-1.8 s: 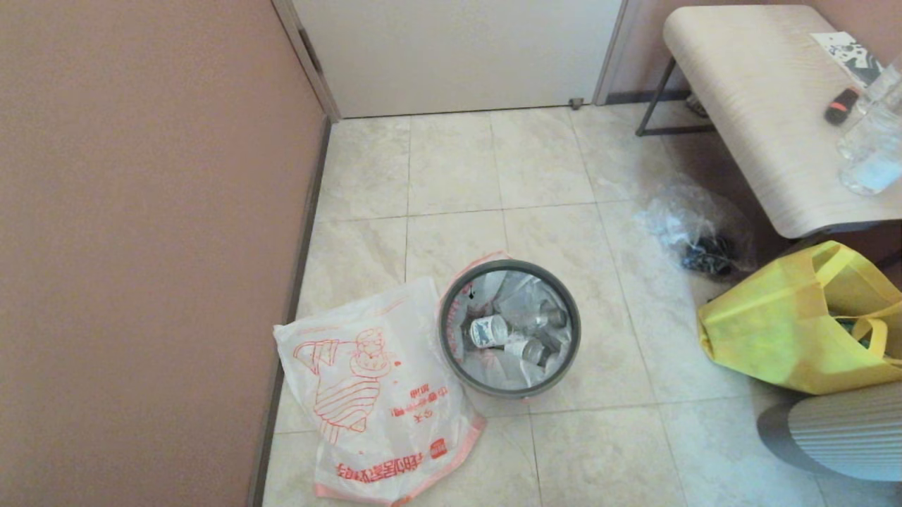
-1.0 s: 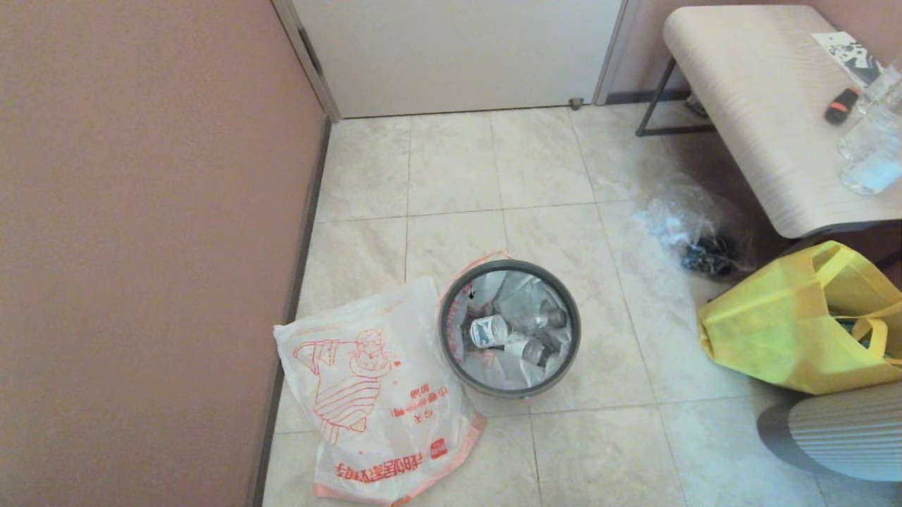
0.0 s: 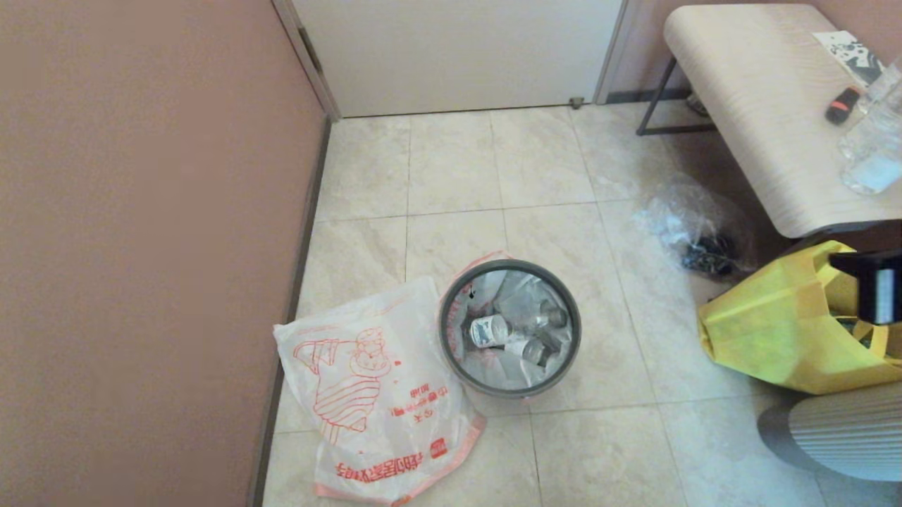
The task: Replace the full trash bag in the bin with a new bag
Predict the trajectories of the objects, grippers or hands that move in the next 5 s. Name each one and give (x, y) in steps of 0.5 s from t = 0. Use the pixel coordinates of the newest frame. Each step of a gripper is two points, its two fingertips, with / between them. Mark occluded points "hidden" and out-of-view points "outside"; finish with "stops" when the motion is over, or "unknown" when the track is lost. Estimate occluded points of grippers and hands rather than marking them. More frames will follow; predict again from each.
gray bin ring: (509, 328) (509, 328) (509, 328) (509, 328) (509, 328) (508, 336) (511, 350) (528, 364) (546, 378) (586, 397) (652, 420)
trash bag with bottles: (509, 330) (509, 330) (509, 330) (509, 330) (509, 330) (506, 337) (502, 345) stops
robot's right gripper: (833, 254)/(835, 254) (648, 280)/(649, 280) (599, 330)/(604, 329) (569, 338)/(606, 329) (562, 336)/(597, 328) (579, 332)/(580, 332) (580, 326)/(581, 326) (583, 327)/(584, 327) (609, 334)/(611, 334) (670, 354)/(672, 354) (767, 389)/(769, 389)

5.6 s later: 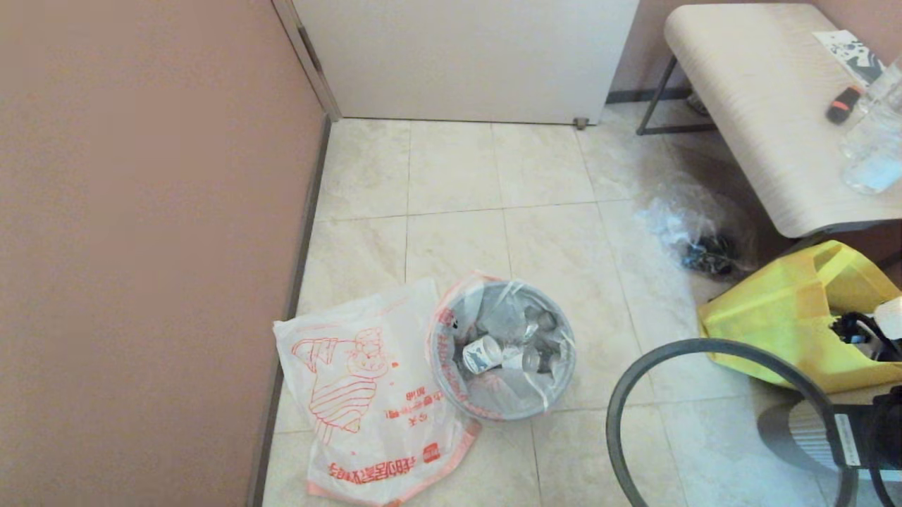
gray bin ring: (731, 448) (706, 433) (683, 421) (680, 432) (674, 436) (662, 425) (651, 414) stops
robot's right gripper: (838, 431)/(840, 431) (786, 413)/(787, 413) (757, 410)/(759, 410) (747, 419)/(748, 420) (740, 425)/(745, 425) (727, 425)/(771, 426) (696, 405)/(757, 399) (653, 350)/(719, 345) (613, 336)/(674, 336) (570, 287)/(616, 287) (522, 265)/(523, 265)

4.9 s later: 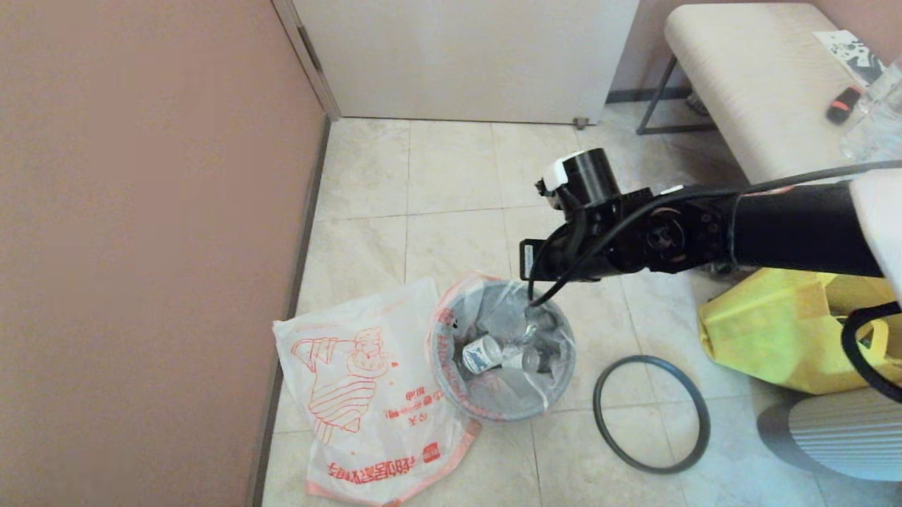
trash bag with bottles: (503, 348) (503, 348) (503, 348) (503, 348) (503, 348) (503, 348) (511, 355) (511, 361) (498, 330) (505, 317) (512, 333)
black trash bin: (503, 351) (503, 351) (503, 351) (503, 351) (503, 351) (503, 351) (512, 359) (513, 368) (500, 342) (506, 329) (511, 342)
robot's right gripper: (533, 265)/(535, 265) (467, 281)/(468, 281) (552, 305)/(554, 304) (572, 313)/(606, 306) (563, 323)/(609, 314) (563, 332)/(606, 324) (582, 343)/(584, 343) (583, 365)/(586, 366) (559, 358)/(561, 359) (558, 349)/(560, 351) (551, 385)/(552, 387)

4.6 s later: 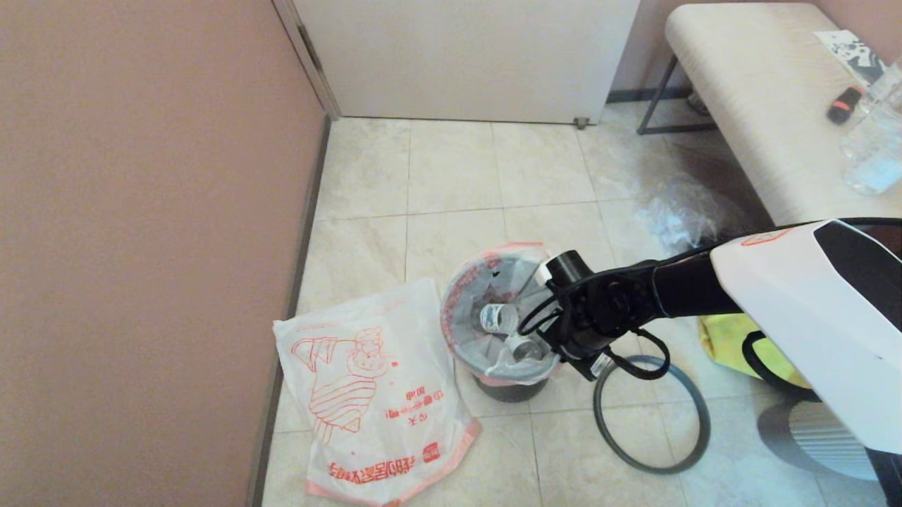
trash bag with bottles: (507, 315) (513, 337) (518, 359) (521, 373) stops
black trash bin: (507, 327) (512, 346) (516, 365) (519, 377) stops
robot's right gripper: (558, 351)/(559, 353) (552, 390)/(553, 392) (541, 399)/(557, 412) (530, 382)/(575, 413) (570, 336)/(578, 339) (590, 319)/(591, 319) (574, 312)/(600, 307) (554, 305)/(598, 295) (544, 297)/(591, 287) (551, 297)/(582, 290) (556, 300)/(557, 300)

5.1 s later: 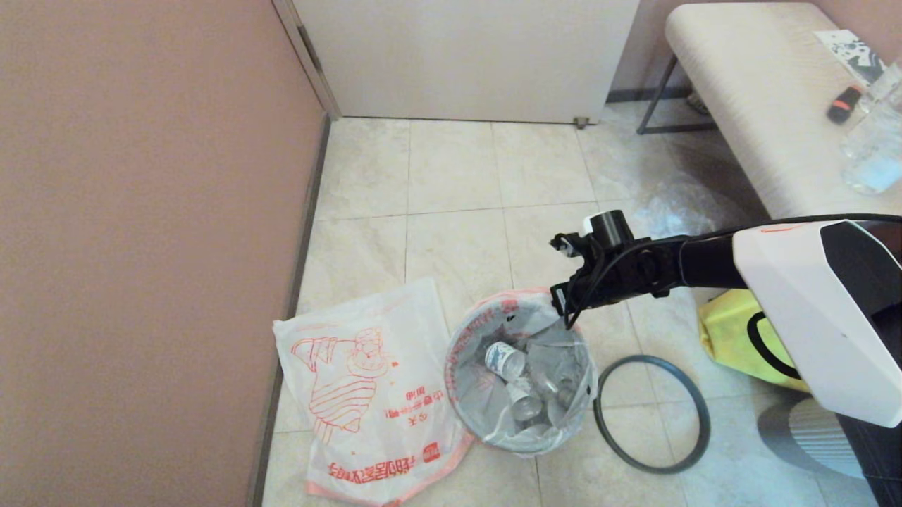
robot's right gripper: (556, 300)/(557, 300) (555, 317)/(555, 317) (533, 340)/(533, 340) (511, 327)/(511, 328) (542, 308)/(543, 308) (543, 327)/(568, 323) (521, 337)/(564, 322) (509, 333)/(554, 310) (505, 344)/(545, 320) (525, 329)/(526, 328) (512, 348)/(513, 347)

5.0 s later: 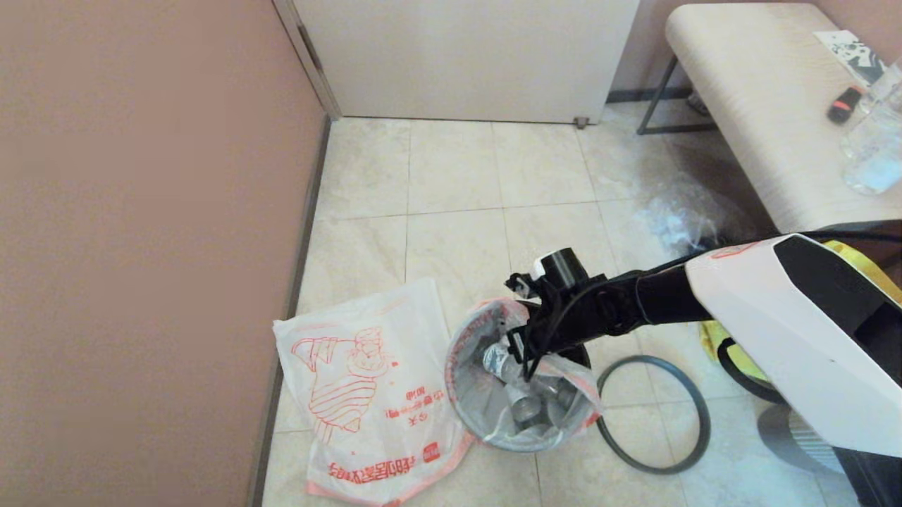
trash bag with bottles: (520, 377) (516, 383) (514, 383) (512, 382) (509, 382) (507, 382) (506, 378) (506, 368) (511, 338) (517, 302) (567, 196)
robot's right gripper: (512, 348)/(513, 347) (491, 364)/(492, 364) (489, 352)/(490, 352) (487, 334)/(488, 334) (487, 323)/(488, 324) (484, 309)/(485, 310) (481, 297)/(481, 298) (480, 270)/(480, 271) (484, 244)/(484, 246) (493, 186)/(494, 188) (552, 26)/(551, 30)

